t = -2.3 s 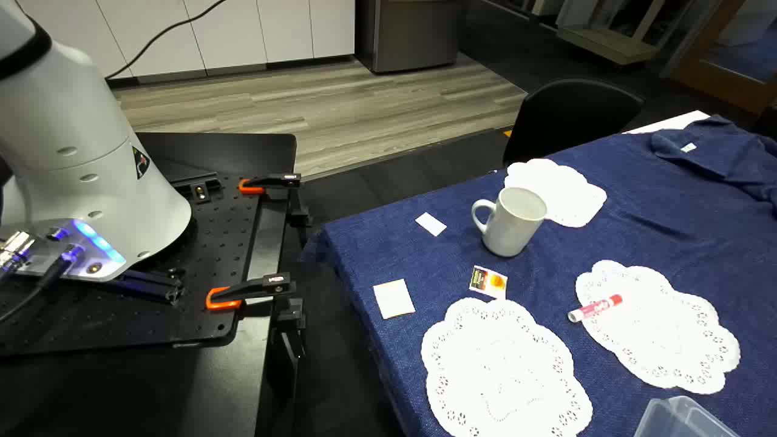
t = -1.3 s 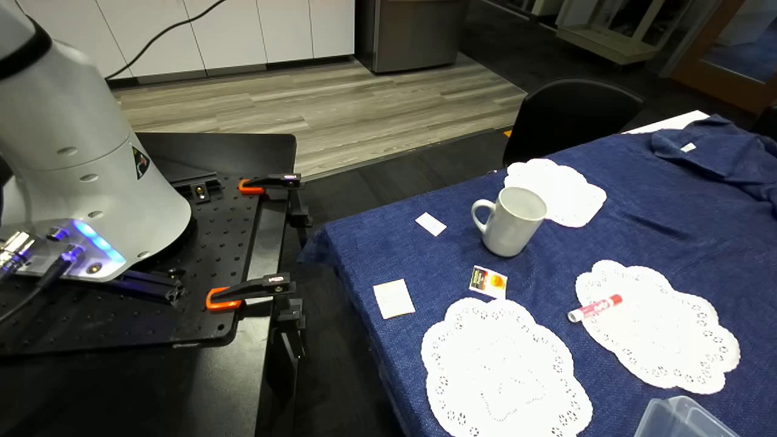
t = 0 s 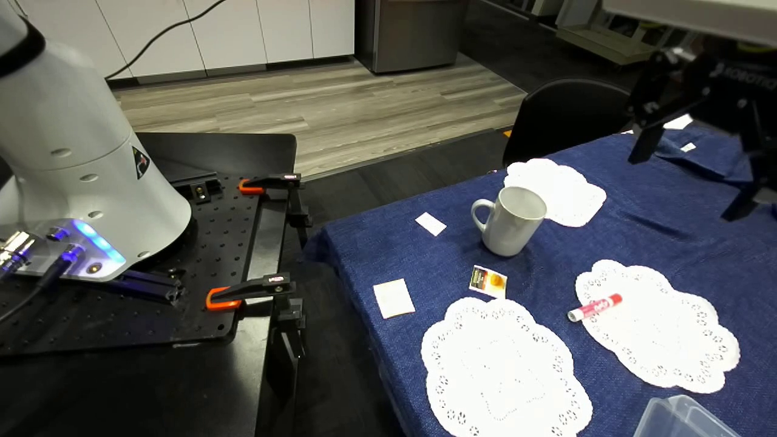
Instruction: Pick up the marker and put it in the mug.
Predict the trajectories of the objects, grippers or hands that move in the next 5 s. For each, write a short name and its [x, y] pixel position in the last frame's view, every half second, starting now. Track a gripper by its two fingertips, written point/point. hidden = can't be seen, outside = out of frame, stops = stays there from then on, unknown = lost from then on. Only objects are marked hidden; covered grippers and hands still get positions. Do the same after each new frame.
gripper: [734, 214]/[643, 164] [687, 246]/[614, 194] [671, 256]/[603, 204] [658, 296]/[600, 245] [644, 314]/[594, 265] [624, 321]/[581, 276] [619, 319]/[578, 276] [617, 316]/[577, 276] [613, 321]/[574, 280] [602, 320]/[571, 286] [590, 318]/[573, 299]

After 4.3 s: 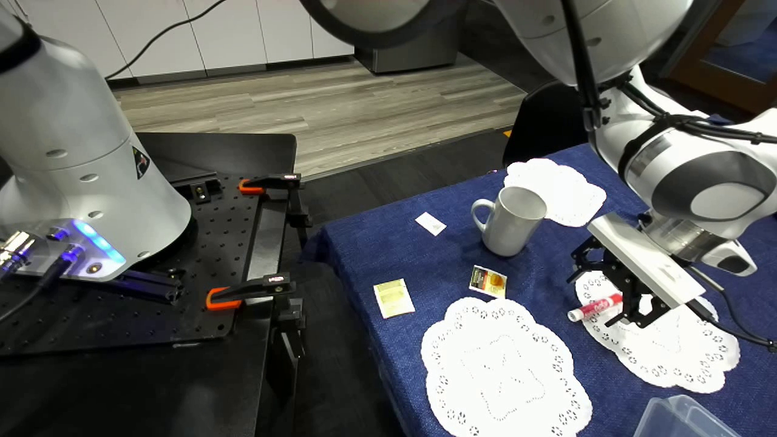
red and white marker: [595, 307] [593, 306] [598, 303] [629, 286] [663, 261] [650, 254] [623, 253] [622, 236] [625, 214] [625, 184] [618, 172]
gripper: [608, 321]/[571, 282] [594, 318]/[572, 293] [587, 314]/[579, 305] [625, 302]/[615, 293] [665, 276]/[653, 266] [647, 267]/[635, 256] [619, 268]/[608, 257] [615, 255]/[603, 245] [618, 232]/[606, 224] [622, 206]/[610, 199] [615, 194]/[603, 189]

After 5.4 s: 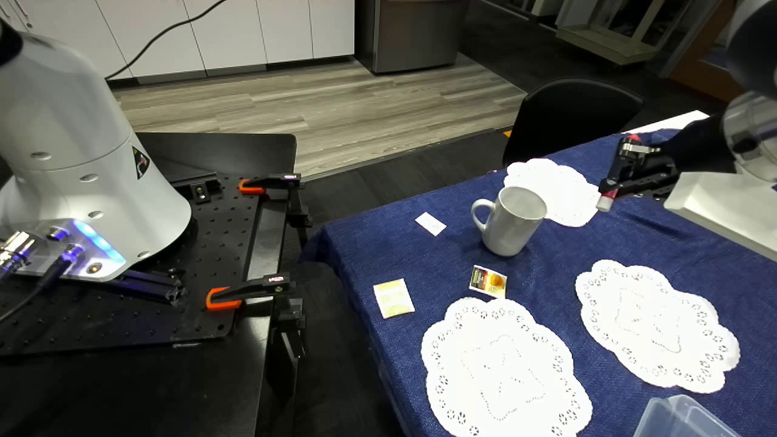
red and white marker: [618, 172] [611, 168] [589, 157] [562, 146] [542, 157] [522, 168] [516, 202] [513, 226] stops
gripper: [614, 195]/[603, 190] [607, 191]/[596, 187] [585, 179]/[574, 177] [557, 168]/[546, 167] [536, 175]/[526, 174] [519, 184]/[510, 184] [523, 187]/[513, 188] [535, 189]/[504, 192] [546, 188]/[501, 192] [556, 166]/[508, 171] [566, 122]/[514, 132]

